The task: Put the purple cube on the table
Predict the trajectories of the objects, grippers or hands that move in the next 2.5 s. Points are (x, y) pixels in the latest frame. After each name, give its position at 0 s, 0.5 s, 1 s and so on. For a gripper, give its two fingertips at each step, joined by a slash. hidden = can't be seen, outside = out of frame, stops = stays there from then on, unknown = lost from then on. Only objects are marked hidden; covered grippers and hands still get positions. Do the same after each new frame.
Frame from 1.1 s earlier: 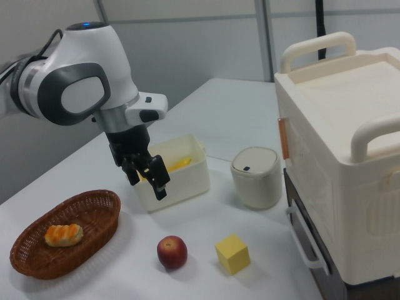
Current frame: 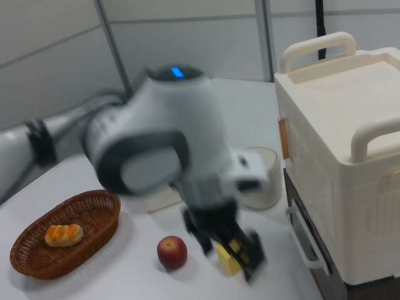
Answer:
gripper: (249, 277)/(211, 254) outside outside outside outside outside/(246, 296)

